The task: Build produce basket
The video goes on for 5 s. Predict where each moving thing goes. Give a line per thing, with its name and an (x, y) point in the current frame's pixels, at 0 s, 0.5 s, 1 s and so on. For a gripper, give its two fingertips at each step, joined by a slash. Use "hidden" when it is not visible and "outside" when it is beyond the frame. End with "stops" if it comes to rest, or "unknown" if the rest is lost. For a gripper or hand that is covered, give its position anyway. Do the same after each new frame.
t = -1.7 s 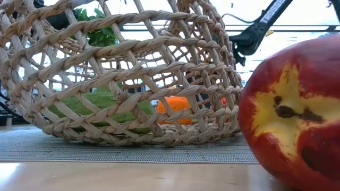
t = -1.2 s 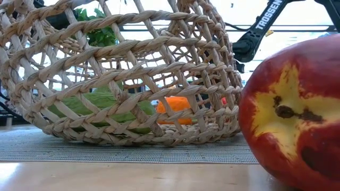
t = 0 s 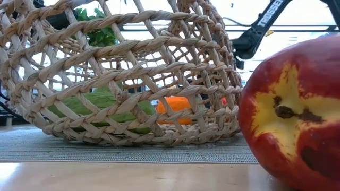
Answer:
green pepper: hidden hidden hidden hidden hidden hidden hidden hidden hidden (113, 19) (125, 65)
black robot gripper: (197, 105)/(211, 106) outside outside outside outside outside outside outside outside (118, 21)/(126, 11) (122, 33)/(120, 14)

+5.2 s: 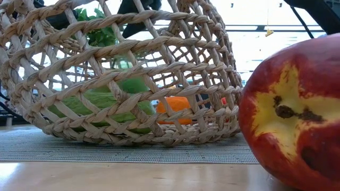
green pepper: (130, 84) (143, 101) (146, 104) stops
red and yellow apple: (311, 112) (311, 112) (311, 112) (311, 112) (311, 112) (311, 112) (311, 112) (311, 112) (310, 112) (309, 111) (313, 106)
orange pepper: (175, 110) (182, 111) stops
black robot gripper: (123, 37)/(118, 15) outside outside outside outside outside outside outside (263, 54)/(339, 48) (248, 108)/(339, 115) (257, 118)/(339, 123)

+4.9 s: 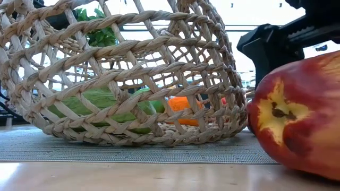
red and yellow apple: (312, 114) (315, 72) (318, 38) hidden hidden hidden hidden hidden hidden hidden (110, 4)
black robot gripper: (255, 125)/(339, 130) (267, 92)/(339, 93) (276, 66)/(339, 64) outside outside outside outside outside outside outside (100, 13)/(108, 5)

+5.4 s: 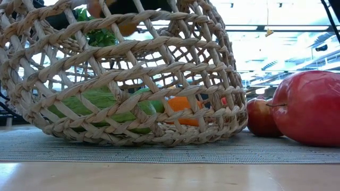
green pepper: (146, 104) (146, 104) (147, 104) (155, 105) (160, 105) stops
red and yellow apple: (114, 12) (121, 22) (127, 38) hidden hidden hidden hidden hidden hidden hidden hidden
orange pepper: (183, 111) (183, 111) (184, 111) (194, 110) (200, 110) stops
black robot gripper: (106, 20)/(110, 8) (115, 30)/(117, 22) (127, 44)/(125, 31) outside outside (178, 29)/(194, 32) (203, 71)/(220, 73) (225, 102)/(243, 99) (231, 110)/(253, 108) (235, 114)/(257, 114) (235, 112)/(253, 113)

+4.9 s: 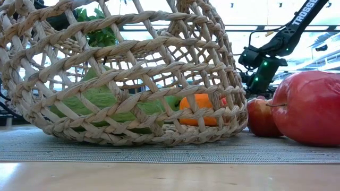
black robot gripper: (236, 114)/(255, 114) (229, 106)/(246, 108) (202, 59)/(218, 64) outside outside outside outside outside outside outside outside

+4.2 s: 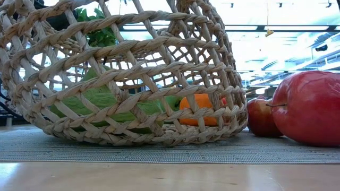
red pomegranate: hidden hidden hidden (108, 27) (138, 55) (168, 83) (192, 97) stops
orange pepper: (200, 110) (200, 110) (200, 110) (200, 110) (202, 110) (204, 110) (209, 110) stops
black robot gripper: outside outside outside (109, 22)/(118, 7) outside outside (168, 11)/(178, 12) (173, 56)/(182, 58) (178, 72)/(189, 74) (174, 80)/(186, 83) (170, 88)/(183, 90)

